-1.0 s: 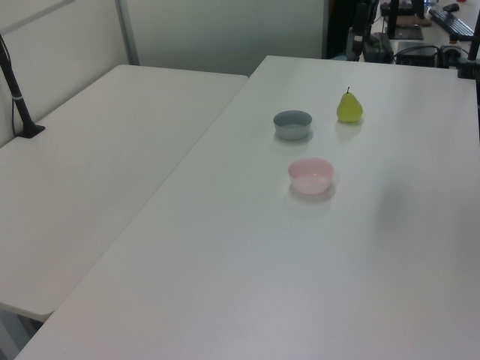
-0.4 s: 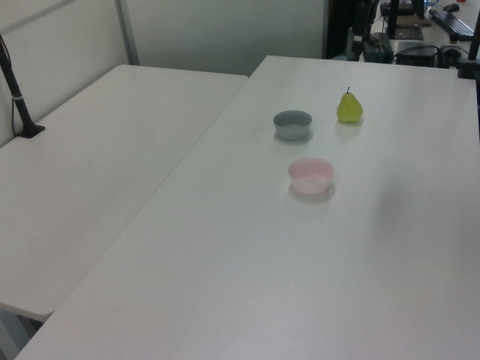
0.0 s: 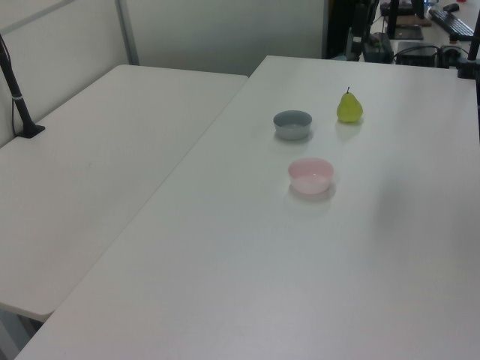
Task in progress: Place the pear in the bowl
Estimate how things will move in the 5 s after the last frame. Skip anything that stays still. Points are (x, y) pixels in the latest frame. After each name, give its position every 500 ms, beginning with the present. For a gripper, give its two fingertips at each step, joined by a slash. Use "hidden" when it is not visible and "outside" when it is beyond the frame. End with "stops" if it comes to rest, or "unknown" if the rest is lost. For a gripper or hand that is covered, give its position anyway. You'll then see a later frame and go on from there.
green pear: (349, 109) (349, 109) (349, 109) (349, 109) (349, 109) (349, 109) (349, 109) (350, 102) (353, 80) (343, 73) (331, 95)
gripper: (363, 42)/(356, 52) (361, 41)/(359, 52) (364, 33)/(368, 47) (362, 44)/(361, 58) (358, 59)/(357, 74) (357, 83)/(354, 98) (353, 98)/(350, 113) (353, 101)/(350, 112) (359, 75)/(356, 85) (347, 70)/(342, 81) (336, 90)/(331, 103)

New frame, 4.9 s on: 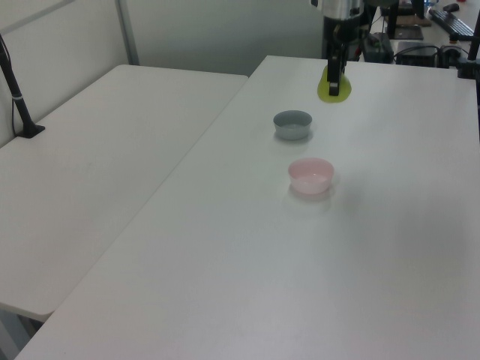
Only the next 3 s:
green pear: (335, 85) (319, 129) (313, 159) (313, 169) stops
gripper: (338, 83)/(334, 95) (324, 125)/(319, 138) (315, 156)/(310, 171) (316, 161)/(310, 178) (317, 146)/(309, 165) (341, 84)/(330, 101) (372, 41)/(363, 56)

